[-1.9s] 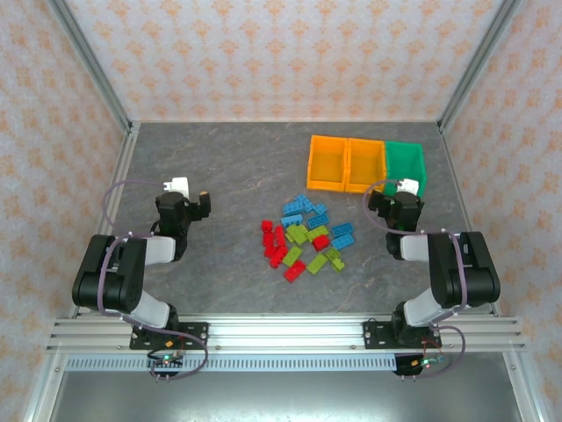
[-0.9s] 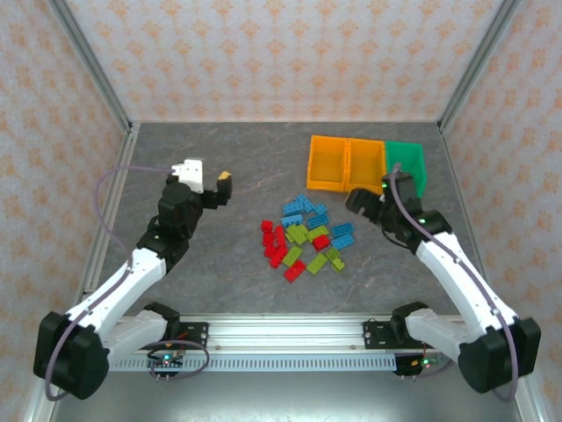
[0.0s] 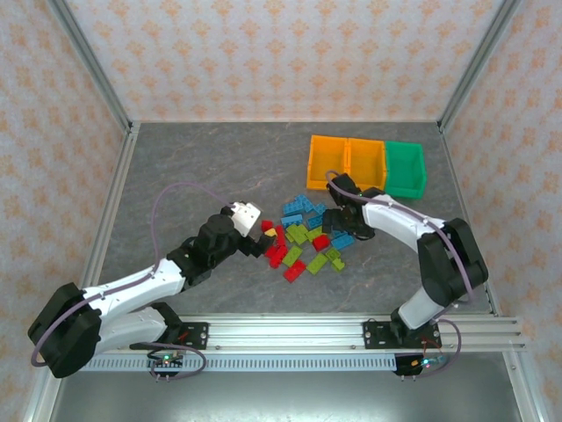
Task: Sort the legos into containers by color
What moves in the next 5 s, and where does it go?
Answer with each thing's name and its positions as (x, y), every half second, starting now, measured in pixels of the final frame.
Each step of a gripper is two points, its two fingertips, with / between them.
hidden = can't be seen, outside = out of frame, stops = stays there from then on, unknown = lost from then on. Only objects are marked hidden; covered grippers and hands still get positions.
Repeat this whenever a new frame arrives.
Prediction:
blue lego brick: (342, 230) (342, 230) hidden hidden hidden hidden hidden hidden (403, 176) stops
robot's left gripper: (246, 209)/(272, 229) (245, 208)/(272, 228) (245, 208)/(272, 228) (245, 208)/(272, 228) (244, 208)/(271, 227) (244, 210)/(271, 229) (245, 210)/(272, 229) (254, 212)/(277, 237) (245, 207)/(271, 229) (250, 193)/(279, 203) (252, 205)/(275, 206)
robot's right gripper: (331, 227)/(361, 229) (331, 230)/(354, 230) (339, 223)/(356, 224) (395, 173)/(409, 183) (336, 201)/(355, 209) (327, 202)/(348, 215) (340, 212)/(344, 215) (388, 180)/(392, 184) (396, 164)/(407, 172) (342, 195)/(357, 201) (325, 231)/(342, 235)

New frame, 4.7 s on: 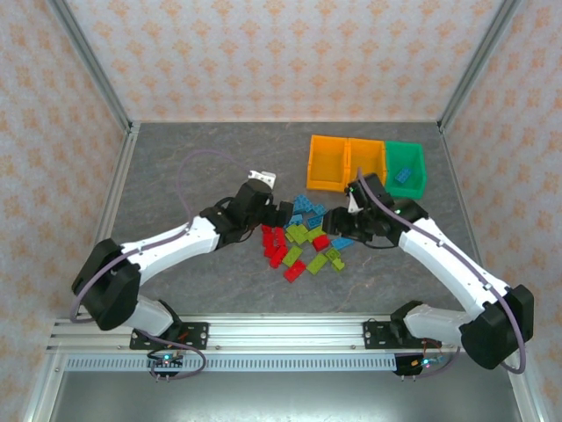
small red lego brick: (267, 226) hidden hidden hidden hidden (326, 174) stops
robot's left gripper: (259, 198)/(287, 205) (252, 214)/(273, 214) (261, 223)/(271, 223) (295, 174)/(304, 174) (327, 153)/(339, 156) (298, 165)/(313, 170) (251, 225)/(272, 244) (245, 215)/(270, 235) (243, 216)/(270, 238) stops
robot's right gripper: (326, 226)/(342, 230) (325, 233)/(342, 237) (325, 232)/(343, 236) (343, 212)/(364, 221) (356, 213)/(377, 224) (345, 230)/(368, 238) (328, 265)/(349, 264) (335, 268)/(341, 268) (364, 191)/(370, 193) (364, 158)/(377, 162) (367, 200)/(382, 211)

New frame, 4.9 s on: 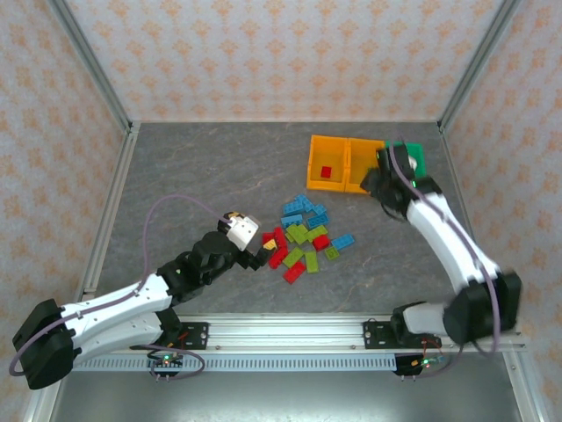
blue lego brick: (342, 242) (342, 242) (344, 244) (375, 205) (406, 165) (403, 164) (401, 164) (401, 164) (401, 164) hidden hidden
robot's right gripper: (370, 182)/(386, 192) (339, 234)/(357, 246) (341, 241)/(349, 247) (399, 188)/(406, 193) (404, 157)/(416, 161) (387, 164)/(403, 174) (327, 254)/(349, 253) (323, 253)/(336, 251) (346, 223)/(354, 224) (370, 161)/(378, 165) (362, 168)/(376, 176)

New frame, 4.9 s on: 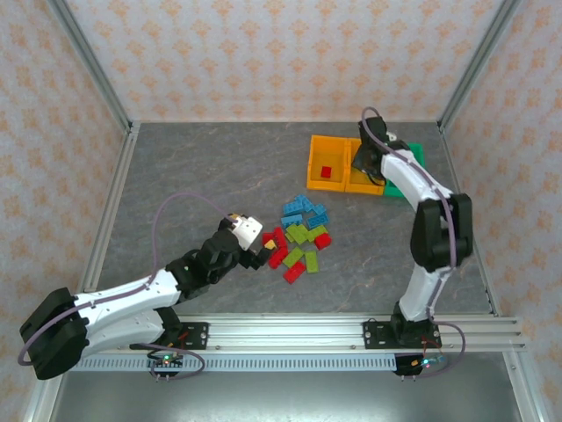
red lego brick: (268, 239) (268, 239) (268, 239) (268, 239) hidden hidden hidden (312, 164) hidden (325, 163) (325, 163)
robot's left gripper: (243, 219)/(270, 240) (247, 212)/(274, 218) (271, 211)/(296, 210) (264, 219)/(285, 216) (257, 239)/(270, 237) (260, 242)/(273, 241) (263, 228)/(271, 227) (320, 152)/(327, 153) (309, 162)/(325, 165) (235, 196)/(261, 214) (217, 219)/(243, 248)
robot's right gripper: (362, 162)/(376, 168) (312, 220)/(336, 225) (321, 235)/(348, 242) (323, 239)/(351, 245) (323, 241)/(351, 247) (323, 240)/(351, 247) (319, 235)/(345, 242) (338, 222)/(363, 234) (344, 224)/(370, 237) (319, 237)/(342, 246) (317, 236)/(332, 243)

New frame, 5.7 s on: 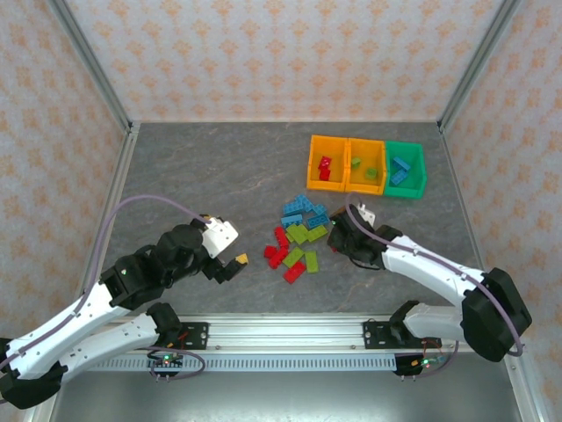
red lego brick: (336, 244) hidden hidden (328, 167) stops
robot's right gripper: (336, 237)/(350, 243) (333, 243)/(345, 243) (344, 221)/(352, 222) (331, 154)/(341, 157) (336, 173)/(354, 177) (310, 220)/(335, 217) (308, 221)/(325, 218) (307, 224)/(330, 221) (317, 222)/(333, 221) (364, 185)/(381, 191) (400, 150)/(419, 166)

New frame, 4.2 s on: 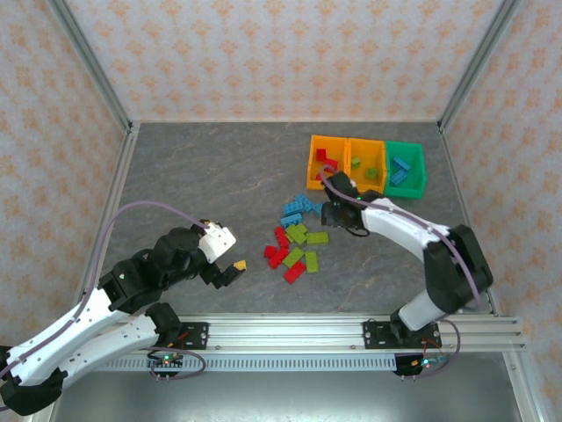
long red lego brick: (282, 236) (282, 236) (282, 236) (282, 236) hidden hidden hidden hidden hidden hidden (323, 168)
robot's left gripper: (221, 230)/(243, 260) (221, 230)/(243, 260) (221, 230)/(243, 260) (235, 211)/(266, 226) (277, 204)/(305, 210) (278, 212)/(308, 214) (271, 238)/(291, 237) (272, 239)/(283, 238) (280, 224)/(284, 224) (325, 151)/(331, 152) (300, 164)/(315, 168)
robot's right gripper: (329, 216)/(346, 217) (404, 165)/(418, 175) (397, 152)/(418, 171) (321, 219)/(347, 225) (333, 230)/(359, 238) (330, 237)/(357, 245) (328, 236)/(354, 244) (328, 236)/(355, 244) (328, 231)/(354, 240) (342, 222)/(367, 234) (340, 225)/(365, 237)

